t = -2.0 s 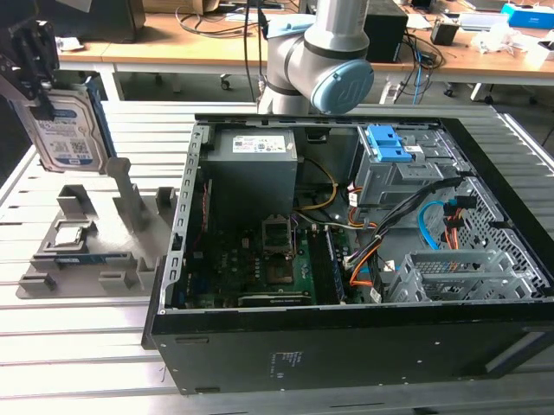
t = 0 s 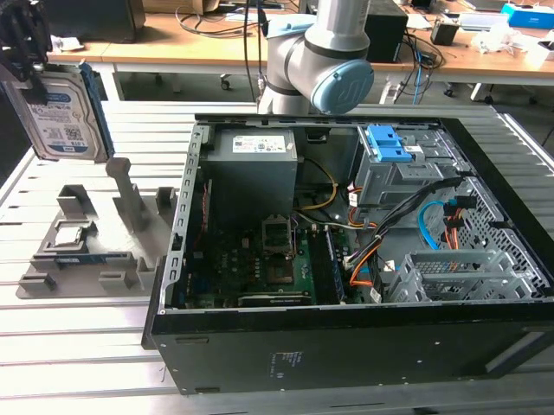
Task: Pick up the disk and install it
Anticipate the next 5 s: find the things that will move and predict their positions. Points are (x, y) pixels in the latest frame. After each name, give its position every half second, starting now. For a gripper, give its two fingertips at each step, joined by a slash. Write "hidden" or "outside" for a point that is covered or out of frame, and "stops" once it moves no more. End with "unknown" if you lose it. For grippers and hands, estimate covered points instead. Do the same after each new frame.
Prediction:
hard disk in blue caddy: (58, 114) (53, 103) (50, 95) (47, 86) (44, 78) (41, 71) (38, 64) (34, 55) (29, 46) (22, 35) (24, 30)
black robot gripper: (36, 103)/(40, 96) (29, 90)/(34, 83) (25, 82)/(29, 75) (21, 72)/(26, 65) (17, 62)/(22, 56) (13, 54)/(18, 48) (9, 47)/(14, 41) (4, 37)/(10, 31) (2, 30)/(7, 24) outside outside

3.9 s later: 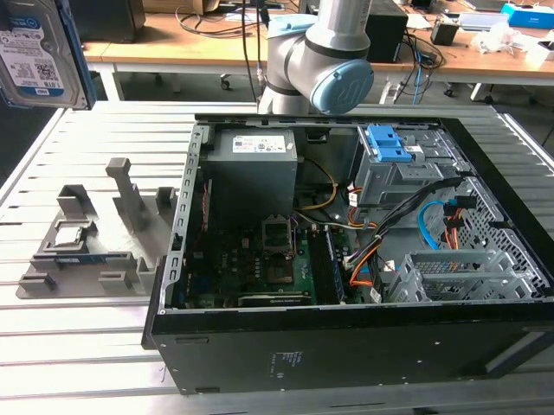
hard disk in blue caddy: (30, 48) (24, 37) (23, 30) (31, 31) (38, 31) (46, 31) (57, 31) (68, 32) (79, 32) (88, 32) (100, 32)
black robot gripper: (2, 30)/(7, 24) outside outside outside outside outside outside outside (58, 2)/(62, 0) (64, 3)/(68, 0) (77, 3)/(81, 0)

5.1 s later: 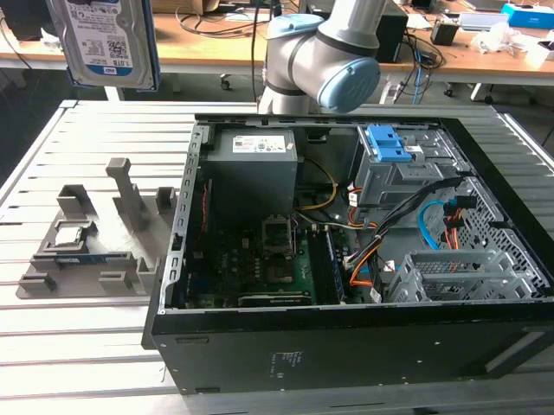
hard disk in blue caddy: (102, 32) (115, 33) (128, 33) (147, 33) (168, 33) (188, 34) (207, 34) (228, 34) (242, 34) (259, 35) (281, 35)
black robot gripper: (80, 3)/(84, 0) (94, 4)/(97, 0) (108, 4)/(111, 0) (128, 4)/(132, 0) (151, 5)/(154, 0) (174, 5)/(176, 1) (194, 5)/(196, 1) (216, 6)/(218, 2) (232, 7)/(233, 2) (250, 7)/(251, 2) (273, 8)/(274, 2)

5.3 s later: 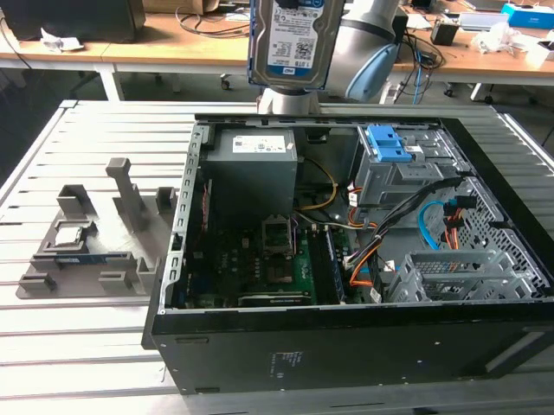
hard disk in blue caddy: (294, 35) (311, 35) (327, 35) (341, 35) (355, 36) (371, 36) (385, 36) (399, 36) (411, 37) (423, 37) (435, 38)
black robot gripper: (287, 8)/(287, 3) (305, 8)/(304, 3) (322, 8)/(321, 3) (338, 9)/(337, 4) (353, 10)/(351, 4) (370, 10)/(368, 5) (385, 11)/(383, 6) (400, 11)/(397, 6) (413, 12)/(410, 7) (426, 12)/(423, 7) (440, 13)/(436, 8)

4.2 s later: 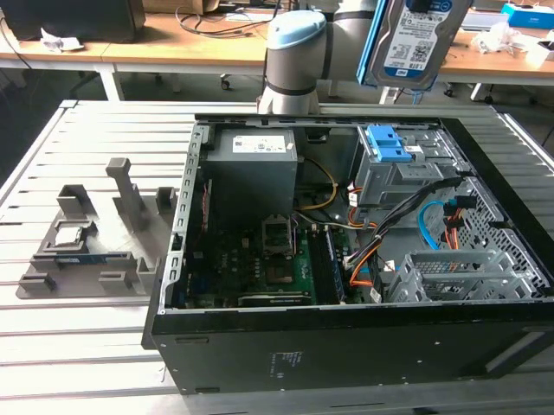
hard disk in blue caddy: (415, 37) (427, 37) (439, 38) (451, 38) (463, 38) (476, 38) (488, 39) (500, 39) (513, 39) (523, 40) (535, 40)
black robot gripper: (418, 12)/(415, 7) (431, 13)/(428, 7) (445, 13)/(441, 8) (458, 13)/(454, 8) (472, 14)/(467, 9) (485, 14)/(480, 9) (499, 15)/(493, 10) (512, 15)/(506, 10) (526, 16)/(520, 10) (536, 16)/(530, 11) (549, 16)/(543, 11)

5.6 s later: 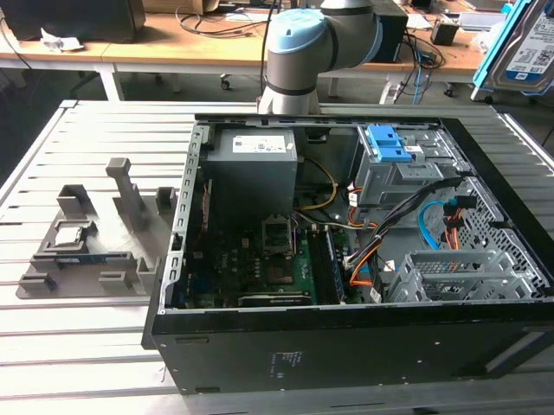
hard disk in blue caddy: (540, 40) (542, 41) (545, 43) (549, 46) (552, 49) (552, 54) (552, 58) (552, 63) (546, 67) (533, 70) (525, 72)

